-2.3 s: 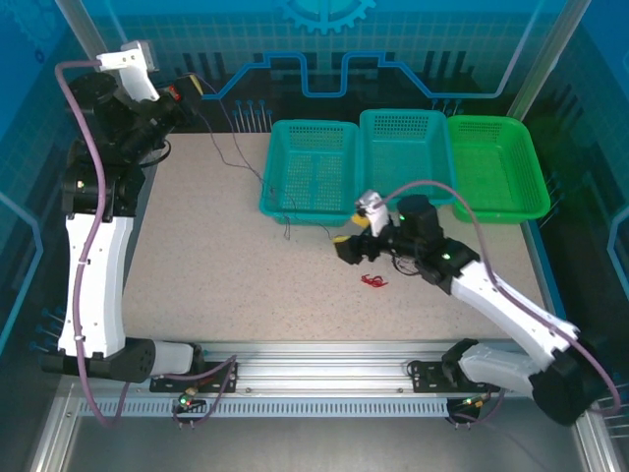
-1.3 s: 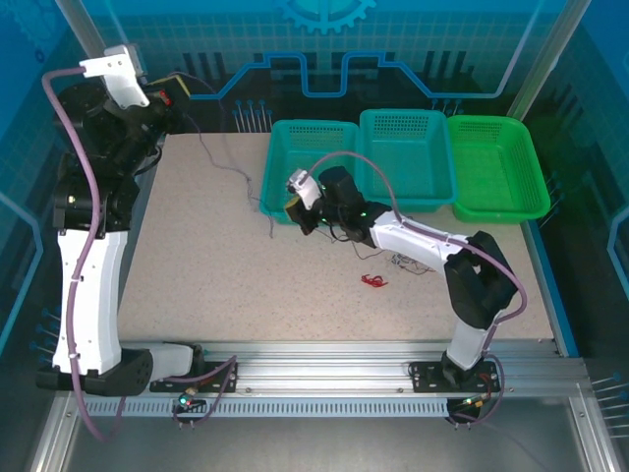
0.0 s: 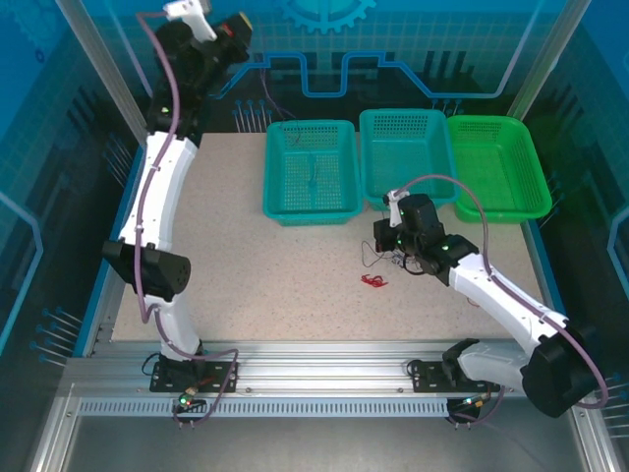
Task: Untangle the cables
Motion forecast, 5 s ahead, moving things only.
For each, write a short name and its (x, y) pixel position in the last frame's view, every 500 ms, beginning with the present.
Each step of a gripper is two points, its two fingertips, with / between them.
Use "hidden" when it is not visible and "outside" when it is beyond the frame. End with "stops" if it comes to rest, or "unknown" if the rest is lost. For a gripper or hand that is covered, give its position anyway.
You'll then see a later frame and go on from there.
thin dark cable: (285, 118) (300, 176) (314, 181) stops
thin dark cable: (384, 256) (391, 253) (398, 241) (399, 240) (396, 235) (357, 234) (326, 205) (298, 168) (270, 132) (288, 136) (302, 142)
thin dark cable: (417, 261) (418, 260) (421, 258) (421, 258) (406, 251) (341, 261) (340, 261) (359, 258) (378, 255) (395, 253) (408, 250)
thin white cable: (414, 258) (414, 257) (415, 257) (415, 257) (402, 250) (342, 262) (342, 265) (359, 265) (375, 265) (394, 263) (409, 259)
thin white cable: (418, 257) (418, 256) (419, 256) (419, 256) (405, 252) (343, 265) (344, 269) (363, 270) (382, 271) (398, 271) (410, 269)
thin white cable: (411, 259) (411, 258) (412, 258) (412, 258) (400, 252) (340, 266) (338, 270) (353, 271) (368, 271) (383, 272) (395, 272)
long thin red cable: (464, 274) (464, 274) (464, 274) (464, 274) (457, 275) (383, 271) (368, 267) (373, 264) (377, 262) (391, 265) (401, 266)
robot's left gripper: (242, 18)/(242, 17) (292, 139)/(313, 138) (326, 162)/(343, 191) (380, 223)/(393, 244) (384, 212)/(384, 212) (365, 191)/(365, 191) (363, 193)/(363, 193) (354, 153)/(355, 153) (225, 77)/(225, 77) (236, 97)/(236, 97) (300, 95)/(301, 95)
robot's right gripper: (378, 225)/(378, 225) (387, 202)/(387, 202) (379, 175)/(379, 175) (379, 168)/(379, 168) (418, 175)/(418, 176) (388, 245)/(408, 247) (346, 257)/(373, 245) (362, 240)/(370, 240) (401, 255)/(402, 256) (420, 256)/(422, 257) (424, 244)/(425, 244)

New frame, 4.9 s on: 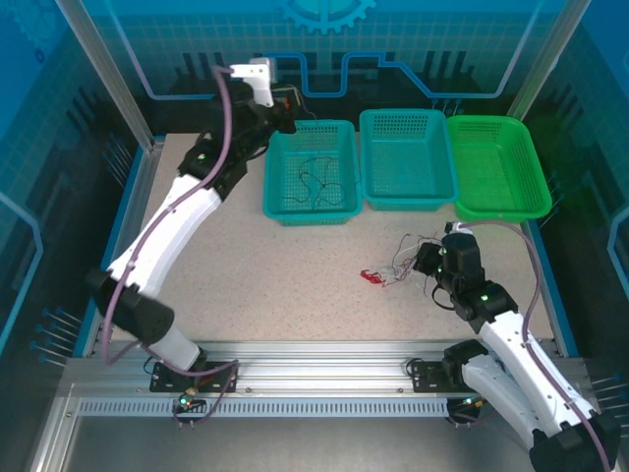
thin dark cable: (302, 139) (303, 157) (304, 171) stops
thin dark cable: (409, 252) (404, 245) (398, 239) (390, 239) (384, 230) (371, 193) (349, 164) (352, 171) (348, 132) (343, 162) (347, 176)
thin white cable: (409, 262) (407, 250) (405, 240) (398, 238) (392, 235) (374, 225) (350, 204) (343, 200) (335, 194) (334, 203) (344, 211)
thin white cable: (410, 270) (408, 263) (406, 258) (401, 258) (401, 261) (411, 273) stops
thin white cable: (395, 272) (393, 268) (390, 265) (383, 267) (382, 267) (390, 279) (393, 289) stops
long thin red cable: (402, 267) (399, 261) (394, 257) (382, 258) (375, 261) (375, 267) (392, 275) stops
robot's left gripper: (291, 92)/(292, 92) (292, 108)/(310, 107) (327, 145)/(340, 156) (378, 221)/(382, 237) (388, 224)/(388, 225) (361, 160)/(361, 160) (345, 140)/(345, 140) (351, 151)/(352, 151) (336, 101)/(337, 102) (337, 125)/(338, 125) (337, 151)/(337, 151)
robot's right gripper: (424, 247)/(425, 248) (422, 232)/(423, 232) (405, 224)/(405, 224) (394, 223)/(395, 223) (389, 223)/(390, 223) (420, 260)/(423, 261) (378, 226)/(398, 226) (332, 203)/(350, 197) (374, 232)/(375, 232) (359, 235)/(385, 223) (330, 221)/(353, 212)

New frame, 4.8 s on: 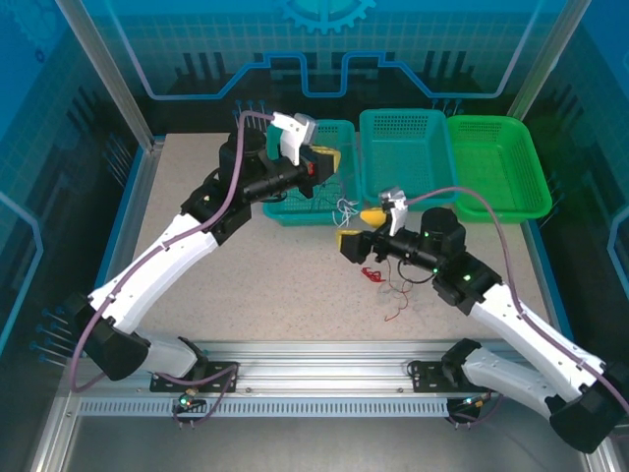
thin dark cable: (348, 176) (347, 177) (343, 175) (336, 162) (322, 145) (303, 140) (283, 135) (286, 123) (281, 124) (296, 153) (307, 172)
thin white cable: (345, 212) (344, 209) (350, 208) (362, 210) (372, 218) (389, 237) (406, 257) (413, 265) (414, 267) (411, 263) (404, 247)
robot's left gripper: (337, 155)/(338, 155) (338, 151)/(339, 151) (334, 151)/(335, 151) (329, 144)/(329, 144) (318, 117)/(318, 118) (248, 77)/(249, 77) (224, 56)/(224, 56) (245, 47)/(246, 47) (276, 66)/(276, 66) (287, 116)/(295, 115) (306, 127)/(324, 139)
robot's right gripper: (338, 232)/(361, 215) (329, 210)/(345, 207) (340, 203)/(341, 202) (355, 212)/(356, 212) (361, 226)/(363, 226) (411, 257)/(412, 258) (416, 268)/(417, 269) (416, 263)/(417, 264) (417, 264)/(418, 265) (416, 267)/(417, 267) (406, 249)/(407, 249)

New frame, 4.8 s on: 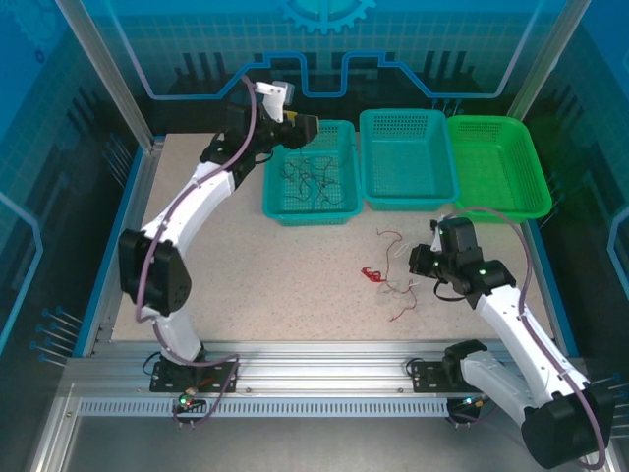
thin white cable: (409, 260) (397, 227) (384, 184) (389, 179) (393, 175) stops
thin white cable: (414, 275) (414, 275) (414, 275) (414, 275) (414, 275) (414, 275) (414, 269) (410, 236) (395, 203) (409, 193) (424, 145)
thin white cable: (394, 289) (394, 289) (394, 289) (394, 289) (394, 289) (394, 289) (397, 283) (405, 254) (385, 232) (365, 241) (344, 260)
long thin red cable: (396, 275) (396, 275) (396, 275) (396, 275) (396, 275) (396, 275) (395, 270) (389, 247) (371, 246) (355, 248) (341, 260)
robot's left gripper: (296, 116)/(315, 120) (332, 184)/(343, 203) (347, 201)/(354, 222) (341, 211)/(350, 233) (353, 221)/(362, 242) (368, 231)/(376, 253) (358, 238)/(367, 260) (366, 230)/(377, 250) (396, 227)/(404, 240) (385, 241)/(385, 242) (356, 266)/(361, 270)
robot's right gripper: (413, 257)/(415, 257) (391, 230)/(392, 230) (382, 186)/(383, 186) (383, 149)/(407, 160) (407, 197)/(433, 208) (416, 273)/(440, 288) (420, 261)/(421, 261) (417, 208)/(417, 208) (404, 182)/(404, 182) (449, 155)/(449, 155) (505, 54)/(505, 55)

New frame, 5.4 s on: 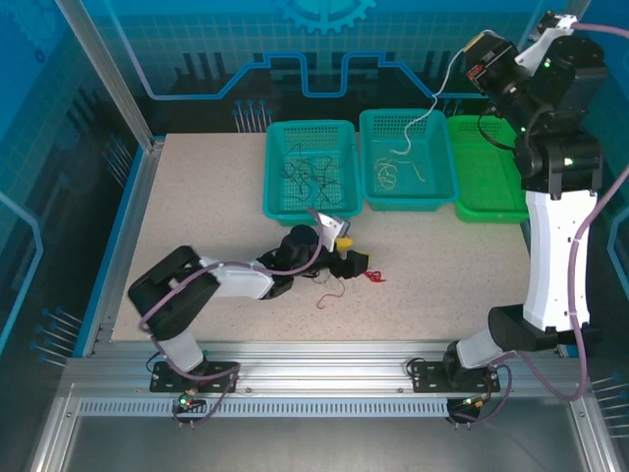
thin white cable: (435, 98) (403, 122) (390, 111) (359, 124) (380, 139) (401, 155) (414, 164) stops
thin white cable: (327, 276) (329, 276) (329, 276) (329, 276) (329, 276) (329, 276) (329, 276) (328, 276) (324, 262) (316, 229) (323, 219)
long thin red cable: (330, 270) (330, 267) (330, 267) (330, 267) (330, 267) (330, 267) (330, 267) (330, 268) (326, 264) (318, 252) (326, 248)
robot's left gripper: (352, 243)/(370, 256) (333, 211)/(357, 229) (289, 196)/(316, 212) (283, 193)/(310, 210) (283, 197)/(309, 214) (287, 203)/(311, 216) (296, 231)/(320, 241) (268, 238)/(295, 248) (268, 250)/(293, 252) (302, 245)/(320, 243) (302, 253)/(303, 253)
robot's right gripper: (473, 44)/(473, 44) (401, 68)/(401, 68) (369, 52)/(370, 52) (330, 90)/(330, 90) (400, 130)/(400, 130) (391, 159)/(414, 157) (335, 233)/(353, 227) (317, 274)/(336, 267) (320, 263)/(321, 263) (316, 226)/(316, 226) (325, 210)/(325, 210)

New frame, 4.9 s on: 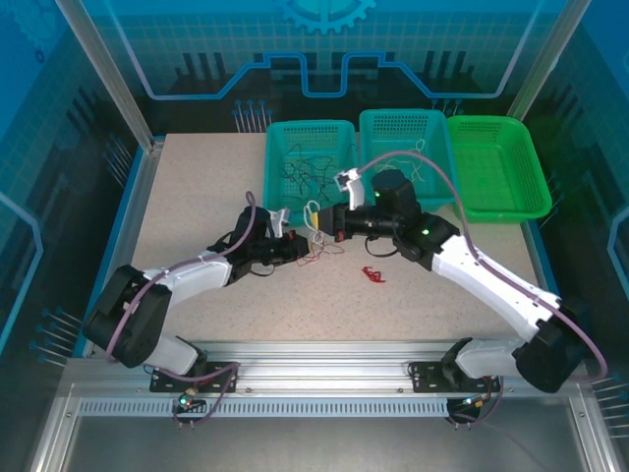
thin white cable: (314, 223) (358, 201) (350, 198) (365, 190) (428, 189) (445, 175) (440, 168) (403, 171) (388, 172) stops
long thin red cable: (318, 251) (359, 239) (353, 237) (346, 241) (332, 242) (305, 255) (289, 264) stops
robot's left gripper: (311, 247)/(311, 247) (287, 266)/(298, 265) (330, 239)/(340, 256) (346, 234)/(347, 234) (316, 251)/(317, 251) (283, 258)/(283, 258) (290, 237)/(310, 247) (287, 212)/(312, 228) (303, 217)/(324, 242) (315, 238)/(330, 269) (315, 237)/(331, 269)
robot's right gripper: (313, 217)/(314, 217) (359, 195)/(359, 195) (350, 191)/(350, 191) (369, 180)/(369, 180) (449, 170)/(449, 170) (492, 163)/(492, 163) (452, 141)/(452, 141) (411, 124)/(423, 139) (385, 197)/(407, 205) (364, 274)/(387, 272) (372, 273)/(372, 273)

